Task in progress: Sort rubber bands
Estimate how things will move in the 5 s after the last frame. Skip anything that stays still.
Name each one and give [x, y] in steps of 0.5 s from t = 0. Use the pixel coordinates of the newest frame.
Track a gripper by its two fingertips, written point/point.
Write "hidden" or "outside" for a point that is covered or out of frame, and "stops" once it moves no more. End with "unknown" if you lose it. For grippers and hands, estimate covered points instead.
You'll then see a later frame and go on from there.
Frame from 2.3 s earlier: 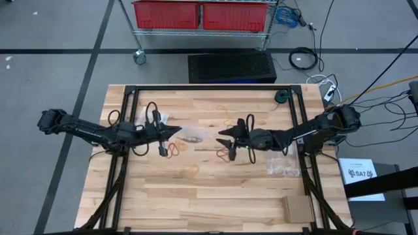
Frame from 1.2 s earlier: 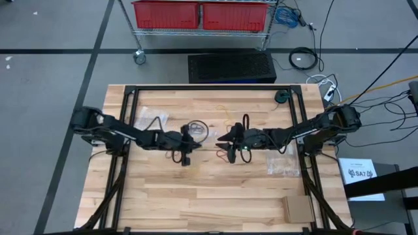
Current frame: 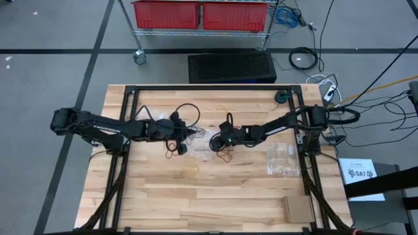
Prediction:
clear plastic bag with dark rubber bands: [202, 142] [201, 142] [197, 143] [196, 149] [205, 153] [204, 150] stops
robot's left gripper: [195, 132]/[195, 132] [195, 129]/[195, 129] [194, 124]/[194, 124] [196, 128]/[196, 128] [200, 139]/[200, 142] [202, 141]/[201, 149] [203, 138]/[203, 143] [203, 141]/[203, 141] [203, 146]/[202, 149] [204, 144]/[203, 145] [205, 144]/[205, 144]
robot's right gripper: [211, 141]/[217, 139] [213, 135]/[219, 133] [210, 135]/[213, 133] [199, 137]/[199, 136] [209, 144]/[209, 144] stops

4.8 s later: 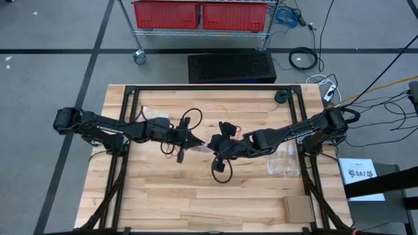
clear plastic bag with dark rubber bands: [202, 148] [203, 148] [203, 150] [204, 150] [203, 151] [201, 149] [199, 145] [196, 142] [196, 142] [196, 141] [195, 137]
robot's left gripper: [205, 144]/[205, 144] [204, 145]/[204, 145] [204, 145]/[204, 145] [204, 144]/[204, 144] [204, 144]/[204, 144] [202, 141]/[202, 141] [198, 133]/[198, 133] [193, 128]/[193, 128] stops
robot's right gripper: [208, 145]/[208, 145] [207, 147]/[209, 140] [204, 146]/[206, 142] [206, 145]/[206, 145] [209, 148]/[209, 148] [210, 150]/[210, 149] [211, 152]/[211, 152] [213, 153]/[213, 152] [215, 154]/[215, 153] [216, 155]/[216, 154] [217, 156]/[217, 155]

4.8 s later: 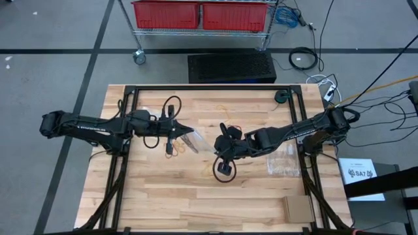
clear plastic bag with dark rubber bands: [197, 141] [196, 136] [197, 137] [202, 128] [212, 114] [230, 93] [242, 93] [236, 103] [242, 106] [248, 108] [248, 108]
robot's left gripper: [193, 128]/[193, 128] [193, 127]/[193, 127] [193, 129]/[193, 129] [193, 129]/[193, 129] [192, 131]/[192, 135] [190, 128]/[190, 132] [189, 133]/[189, 133] [187, 132]/[187, 132] [180, 119]/[180, 119] [166, 115]/[166, 115] [164, 121]/[164, 121]
robot's right gripper: [217, 155]/[217, 154] [217, 156]/[219, 150] [212, 141]/[215, 131] [201, 135]/[202, 130] [217, 110]/[217, 110] [241, 91]/[241, 91] [243, 87]/[243, 87] [245, 103]/[245, 103] [256, 102]/[258, 101] [259, 91]/[261, 90] [253, 99]/[253, 99]

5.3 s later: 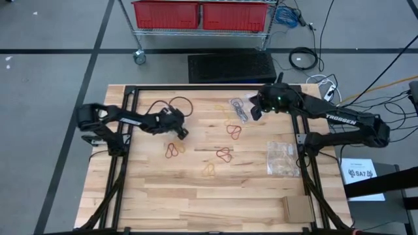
empty clear plastic bag: [163, 124] [180, 127] [179, 123] [176, 121] [175, 120] [180, 120] [184, 123] [189, 127] [187, 127] stops
robot's left gripper: [181, 123]/[181, 124] [185, 121]/[185, 121] [171, 113]/[171, 113] [164, 113]/[164, 113] [163, 113]/[163, 113] [164, 113]/[164, 113] [164, 114]/[164, 114] [171, 125]/[172, 130] [178, 124]/[179, 132] [178, 127]/[179, 128] [178, 128]/[178, 128]
robot's right gripper: [249, 99]/[249, 99] [231, 111]/[231, 111] [204, 133]/[204, 128] [188, 135]/[187, 130] [187, 132]/[186, 128] [186, 129]/[186, 129] [194, 121]/[194, 121] [197, 123]/[197, 123] [194, 123]/[194, 123] [194, 124]/[194, 124] [191, 129]/[191, 128]

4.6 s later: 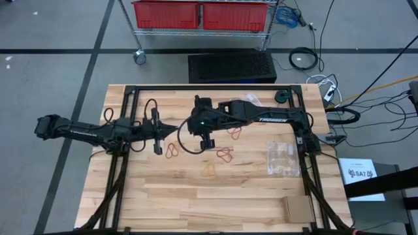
robot's left gripper: [178, 127]/[178, 128] [179, 128]/[179, 128] [178, 128]/[178, 128] [178, 128]/[178, 128] [179, 128]/[179, 128] [179, 128]/[179, 128] [176, 126]/[176, 126] [177, 131]/[177, 133] [183, 127]/[184, 135] [188, 129]/[189, 134] [188, 131]/[188, 131]
robot's right gripper: [193, 126]/[193, 126] [189, 130]/[189, 128] [182, 130]/[182, 125] [179, 129]/[179, 126] [181, 128]/[181, 126] [186, 130]/[186, 129] [196, 132]/[196, 132] [199, 133]/[199, 132] [198, 133]/[198, 133] [198, 134]/[198, 134] [202, 135]/[202, 134]

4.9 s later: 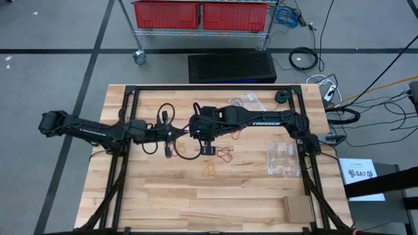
robot's right gripper: [201, 134]/[201, 134] [209, 137]/[209, 137] [216, 138]/[216, 138] [217, 138]/[218, 134] [211, 134]/[211, 131] [198, 126]/[198, 126] [197, 127]/[197, 127] [197, 128]/[197, 128] [192, 126]/[192, 126] [194, 127]/[194, 127] [186, 134]/[186, 134]

